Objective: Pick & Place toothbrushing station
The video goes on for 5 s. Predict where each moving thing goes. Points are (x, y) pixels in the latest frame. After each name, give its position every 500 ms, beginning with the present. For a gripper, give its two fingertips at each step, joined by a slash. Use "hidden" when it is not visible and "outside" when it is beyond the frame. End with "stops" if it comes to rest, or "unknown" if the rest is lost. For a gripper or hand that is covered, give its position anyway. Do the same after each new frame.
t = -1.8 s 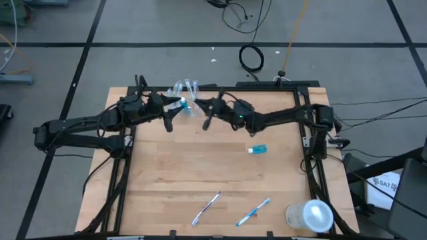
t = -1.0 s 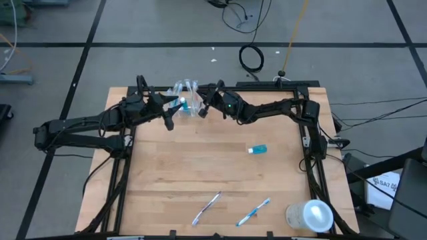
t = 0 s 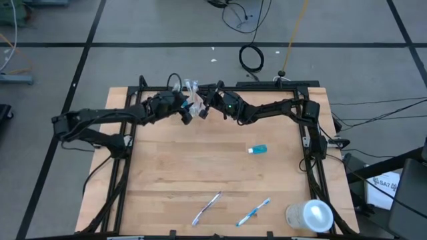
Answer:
robot's left gripper: (189, 97)/(194, 103) (189, 92)/(193, 99) (189, 91)/(192, 98) (194, 93)/(196, 98) (193, 98)/(194, 99) (191, 100)/(191, 100) (189, 100)/(191, 102) (187, 101)/(191, 106) (184, 107)/(188, 115) (191, 126)/(192, 133) (192, 131)/(192, 137)
robot's right gripper: (196, 93)/(196, 93) (195, 95)/(195, 95) (194, 95)/(194, 95) (194, 95)/(194, 95) (193, 100)/(194, 96) (191, 98)/(195, 91) (200, 134)/(202, 125) (213, 162)/(213, 154) (235, 174)/(235, 166) (221, 193)/(218, 185) (213, 200)/(210, 192)

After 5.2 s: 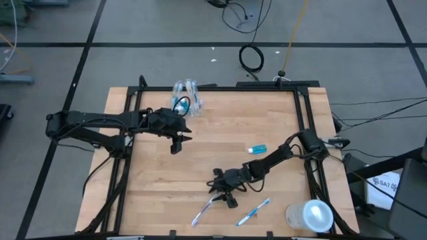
white and purple toothbrush: (206, 208) (203, 201) (199, 194) (211, 168) (225, 136) (215, 137) (213, 137) (209, 133) (191, 118) (176, 105) (171, 99)
robot's left gripper: (192, 132)/(192, 138) (192, 137)/(192, 143) (192, 141)/(192, 148) (193, 136)/(192, 143) (210, 129)/(210, 137) (214, 131)/(213, 140) (214, 133)/(213, 142) (214, 136)/(213, 138) (213, 129)/(213, 130) (181, 102)/(181, 102) (169, 95)/(170, 96)
robot's right gripper: (212, 202)/(209, 194) (212, 202)/(211, 200) (210, 190)/(210, 189) (225, 162)/(225, 161) (234, 138)/(234, 136) (225, 138)/(225, 137) (224, 139)/(224, 138) (223, 137)/(223, 136) (224, 138)/(224, 132) stops

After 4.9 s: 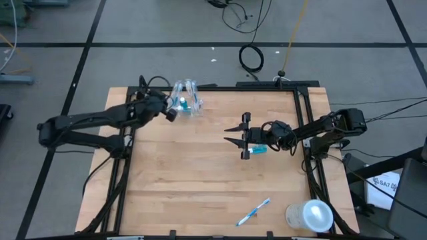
robot's left gripper: (168, 96)/(169, 96) (175, 95)/(176, 96) (174, 96)/(175, 97) (174, 96)/(175, 97) (174, 97)/(175, 98) (174, 96)/(176, 97) (170, 95)/(175, 99) (166, 96)/(171, 100) (175, 99)/(179, 104) (176, 104)/(180, 109) (178, 107)/(182, 111)
robot's right gripper: (224, 137)/(224, 131) (224, 137)/(224, 131) (224, 138)/(224, 132) (224, 138)/(224, 132) (224, 138)/(224, 132) (224, 138)/(224, 132) (224, 138)/(224, 132) (223, 139)/(223, 133) (214, 167)/(213, 161) (236, 205)/(234, 200) (254, 216)/(252, 211)

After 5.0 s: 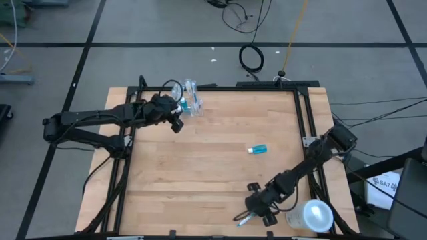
blue and white toothbrush: (253, 212) (241, 195) (230, 178) (221, 170) (215, 169) (213, 165) (212, 161) (212, 158) (212, 149) stops
robot's left gripper: (178, 107)/(182, 111) (182, 107)/(186, 112) (194, 120)/(196, 124) (202, 137)/(204, 141) (212, 150)/(214, 153) (214, 151)/(215, 154) (215, 149)/(216, 153) (215, 151)/(216, 151) (213, 141)/(213, 141) (208, 131)/(208, 131) (207, 140)/(207, 141)
robot's right gripper: (254, 216)/(252, 211) (259, 207)/(257, 203) (240, 185)/(240, 185) (213, 172)/(212, 172) (212, 175)/(212, 175) (212, 161)/(212, 161) (211, 159)/(211, 159) (212, 158)/(211, 158) (213, 148)/(212, 147) stops

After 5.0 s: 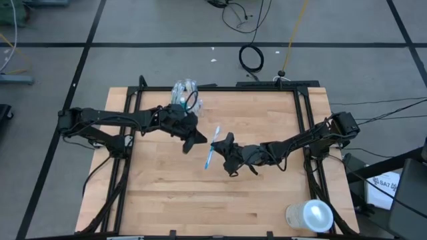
blue and white toothbrush: (212, 147) (212, 147) (212, 144) (213, 140) (215, 137) (218, 133) (218, 138) (218, 142) (218, 139) (216, 142) (213, 137)
robot's left gripper: (207, 140)/(207, 141) (207, 134)/(207, 139) (209, 144)/(209, 150) (213, 143)/(213, 147) (212, 140)/(212, 140) (212, 136)/(212, 136) (215, 141)/(215, 141) (214, 134)/(214, 137) (214, 135)/(214, 139) (214, 130)/(215, 134) (216, 128)/(217, 131)
robot's right gripper: (212, 147)/(211, 144) (213, 147)/(212, 145) (213, 144)/(212, 142) (212, 140)/(212, 138) (213, 141)/(212, 138) (215, 137)/(215, 134) (215, 136)/(215, 135) (215, 143)/(215, 143) (213, 144)/(213, 144) (213, 142)/(213, 142) (210, 137)/(210, 137)

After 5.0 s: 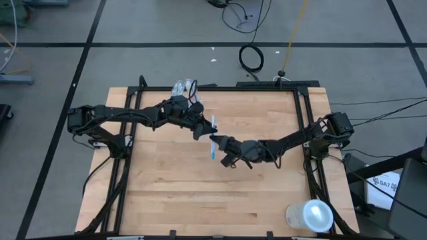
blue and white toothbrush: (213, 137) (211, 135) (207, 117) (202, 98) (197, 95) (197, 96) stops
robot's left gripper: (216, 128)/(217, 131) (217, 129)/(217, 130) (215, 122)/(216, 123) (205, 92)/(206, 93) (199, 85)/(200, 86) (202, 91)/(203, 92) (203, 96)/(204, 98) (196, 96)/(202, 103) (193, 100)/(198, 107) (198, 107)/(202, 114) (198, 107)/(203, 114)
robot's right gripper: (210, 137)/(210, 137) (209, 138)/(209, 137) (214, 132)/(214, 130) (221, 122)/(221, 120) (221, 123)/(221, 120) (221, 123)/(221, 120) (220, 120)/(220, 117) (223, 121)/(224, 117) (226, 142)/(227, 137) (256, 150)/(256, 143) (257, 156)/(258, 146)

